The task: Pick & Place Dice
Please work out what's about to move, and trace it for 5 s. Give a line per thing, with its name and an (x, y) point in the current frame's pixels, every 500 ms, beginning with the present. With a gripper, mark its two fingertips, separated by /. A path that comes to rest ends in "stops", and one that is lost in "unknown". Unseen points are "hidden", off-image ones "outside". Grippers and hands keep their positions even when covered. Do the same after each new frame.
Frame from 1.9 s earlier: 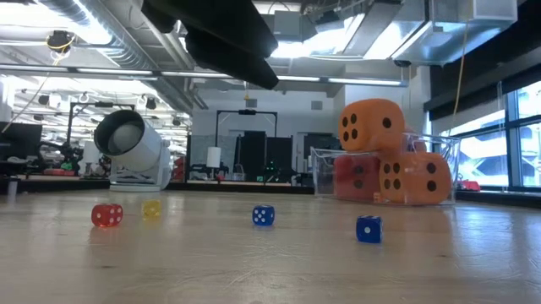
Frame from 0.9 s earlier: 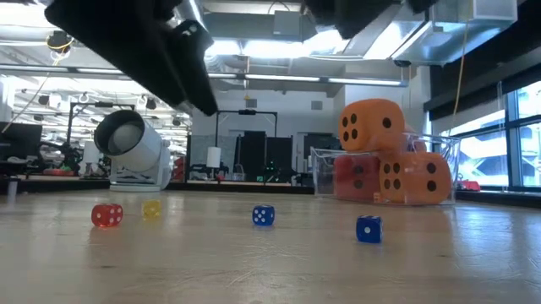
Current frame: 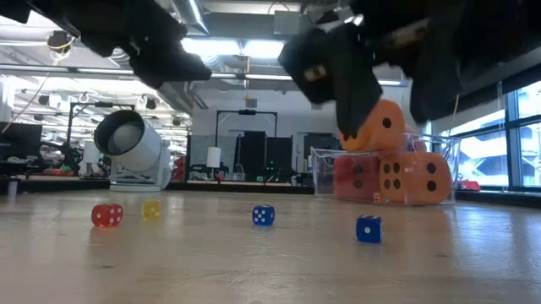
small blue die: (369, 229) (369, 229) (369, 229) (369, 229) (368, 229) (368, 229) (368, 229) (358, 226) (352, 226) (350, 217) hidden
robot's left gripper: (207, 84)/(183, 51) (210, 73)/(185, 37) stops
robot's right gripper: (413, 112)/(345, 126) (386, 130)/(330, 143) (385, 186)/(338, 189) (376, 149)/(323, 159) (368, 190)/(311, 191) (378, 229)/(329, 225) (392, 238)/(341, 233) (378, 239)/(347, 234) (363, 237)/(346, 234) (357, 224)/(344, 220) (332, 122)/(329, 119)

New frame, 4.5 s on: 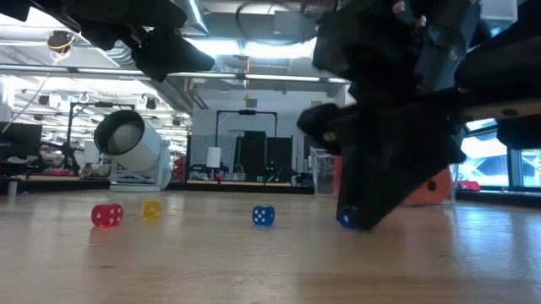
robot's left gripper: (210, 73)/(184, 37) (210, 72)/(184, 36) (210, 72)/(184, 36) (210, 72)/(183, 37) (210, 72)/(183, 37) (211, 72)/(184, 38) (211, 72)/(184, 38) (210, 72)/(183, 37) (210, 72)/(183, 37) (208, 71)/(178, 34) (201, 68)/(163, 22)
robot's right gripper: (357, 224)/(344, 220) (332, 122)/(329, 119) (367, 63)/(367, 59) (400, 63)/(402, 59) (434, 69)/(436, 68) (432, 99)/(434, 98) (414, 123)/(416, 122) (409, 131)/(413, 128) (408, 136)/(414, 132) (400, 105)/(408, 103) (387, 17)/(394, 21)

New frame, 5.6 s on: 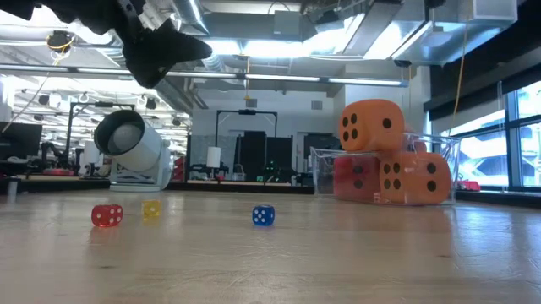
robot's left gripper: (208, 60)/outside (222, 63)/(230, 11) (225, 54)/(221, 9) (223, 49)/(213, 0) (222, 43)/outside (211, 14)/outside (206, 35)/(180, 7) (204, 42)/(177, 17) (202, 40)/(173, 13) stops
robot's right gripper: outside outside outside outside outside outside/(243, 4) (248, 146)/(260, 152) (250, 177)/(262, 178) (247, 177)/(263, 181) (250, 201)/(267, 202) (252, 222)/(267, 220)

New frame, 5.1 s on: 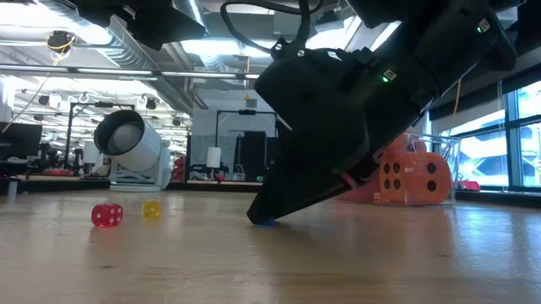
robot's right gripper: (255, 222)/(267, 220) (258, 224)/(265, 224) (216, 142)/(225, 147) (307, 7)/(310, 10) outside outside (433, 30)/(436, 33) (438, 67)/(441, 69) (437, 79)/(440, 80) (410, 107)/(413, 108) (398, 113)/(401, 115)

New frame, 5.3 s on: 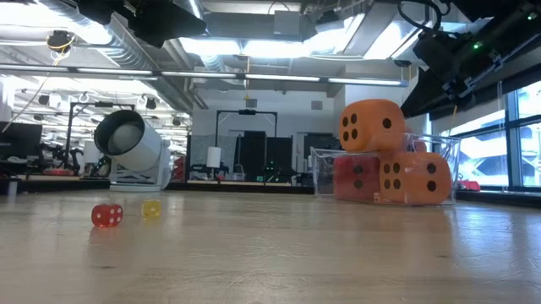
small blue die: hidden hidden hidden (406, 115) (405, 112) (403, 110) (400, 106) hidden (407, 147) stops
robot's left gripper: (203, 35)/(172, 7) (203, 35)/(172, 7) (203, 35)/(172, 6) (203, 35)/(172, 6) (203, 35)/(172, 6) (205, 28)/outside (204, 27)/outside (204, 27)/outside (204, 27)/outside (203, 27)/outside (186, 52)/(156, 2)
robot's right gripper: (398, 113)/(401, 116) (398, 113)/(401, 116) (397, 112)/(403, 117) (396, 112)/(403, 117) (395, 110)/(405, 118) (394, 108)/(406, 119) (393, 107)/(406, 120) (386, 98)/(397, 112) (386, 98)/(397, 111) (378, 73)/(386, 83) outside/(383, 12)

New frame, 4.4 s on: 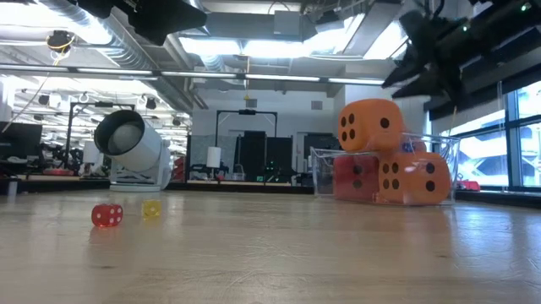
robot's left gripper: (204, 27)/outside (193, 40)/outside (116, 66)/(102, 13) outside outside outside outside outside outside outside outside
robot's right gripper: (382, 87)/(391, 97) (380, 1)/(381, 17) (384, 1)/(382, 21) outside outside outside outside outside stops

